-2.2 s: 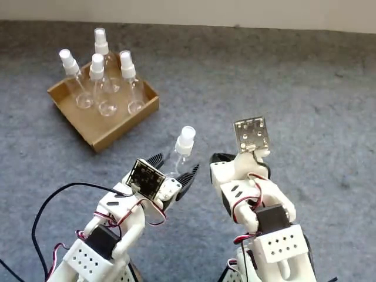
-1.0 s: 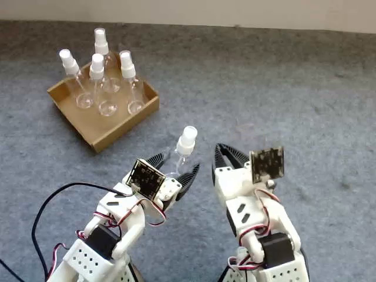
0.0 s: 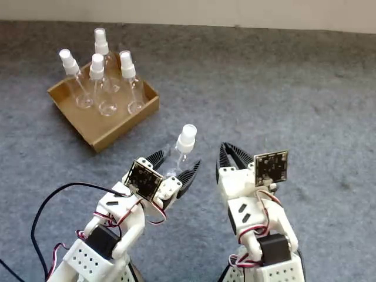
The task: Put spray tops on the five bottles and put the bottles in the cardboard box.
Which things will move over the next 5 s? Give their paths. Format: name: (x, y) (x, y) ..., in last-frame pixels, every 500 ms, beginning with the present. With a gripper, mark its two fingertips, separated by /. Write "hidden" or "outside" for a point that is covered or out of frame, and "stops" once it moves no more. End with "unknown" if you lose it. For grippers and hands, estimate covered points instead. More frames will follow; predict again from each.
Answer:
clear spray bottle with white top: (180, 153) (170, 142) (159, 131) (152, 125) (161, 126) (175, 137) (177, 141) (177, 140) (176, 139) (175, 141) (175, 146)
left gripper: (172, 147)/(201, 159) (161, 135)/(192, 146) (150, 123)/(183, 132) (144, 114)/(179, 121) (154, 113)/(189, 123) (169, 122)/(204, 135) (174, 125)/(207, 139) (172, 125)/(206, 138) (170, 124)/(205, 137) (171, 125)/(206, 139) (175, 127)/(208, 142)
right gripper: (222, 143)/(225, 142) (214, 143)/(217, 142) (206, 143)/(208, 142) (194, 143)/(197, 141) (176, 150)/(178, 148) (173, 158)/(176, 156) (182, 152)/(184, 150) (181, 152)/(184, 150) (178, 155)/(181, 153) (181, 154)/(184, 152) (193, 147)/(196, 146)

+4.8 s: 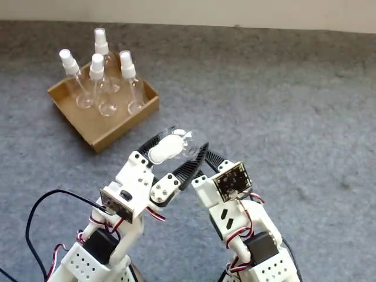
clear spray bottle with white top: (175, 146) (176, 146) (177, 147) (175, 144) (170, 140) (149, 132) (115, 117) (100, 107) (93, 102) (88, 100) (91, 107)
left gripper: (175, 127)/(208, 142) (175, 127)/(208, 142) (175, 127)/(208, 143) (171, 127)/(204, 141) (164, 128)/(196, 139) (139, 123)/(172, 129) (100, 108)/(136, 111) (87, 98)/(122, 100) (81, 98)/(112, 97) (77, 100)/(105, 96) (80, 104)/(107, 101)
right gripper: (190, 148)/(193, 146) (197, 146)/(200, 144) (203, 144)/(207, 142) (211, 140)/(215, 138) (220, 134)/(223, 133) (225, 131)/(228, 130) stops

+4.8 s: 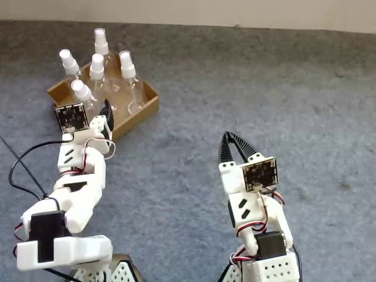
clear spray bottle with white top: (90, 106) (93, 109) (94, 112) (95, 115) (96, 117) (97, 120) (98, 119) (98, 116) stops
left gripper: (79, 102)/(106, 99) (81, 107)/(108, 104) (82, 111)/(110, 109) (83, 115)/(112, 113) (83, 117)/(113, 115) (81, 119)/(116, 117) (80, 119)/(117, 117) (79, 120)/(117, 117) (79, 120)/(117, 118) (78, 121)/(117, 119) (76, 123)/(117, 122)

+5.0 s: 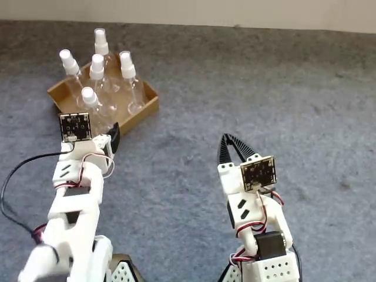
left gripper: (76, 123)/(117, 122) (69, 133)/(112, 130) (66, 143)/(79, 143) (85, 152)/(94, 153) (104, 162)/(110, 162) (119, 173)/(123, 173) (120, 190)/(123, 191) (115, 197)/(118, 197) stops
right gripper: (223, 135)/(226, 133) (223, 135)/(226, 133) (223, 136)/(226, 135) (223, 136)/(226, 135) (223, 136)/(226, 135) (223, 136)/(226, 135) (223, 137)/(226, 136) (228, 137)/(231, 136) (262, 126)/(266, 126) (257, 147)/(261, 146) (260, 173)/(264, 172)

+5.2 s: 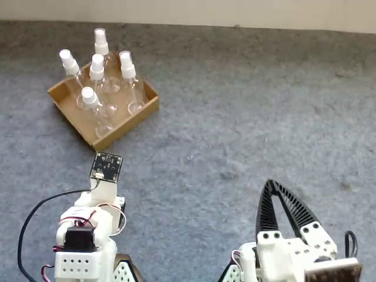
right gripper: (268, 180)/(272, 179) (244, 164)/(248, 163) (249, 174)/(252, 173) (248, 186)/(252, 185) (246, 196)/(250, 195) stops

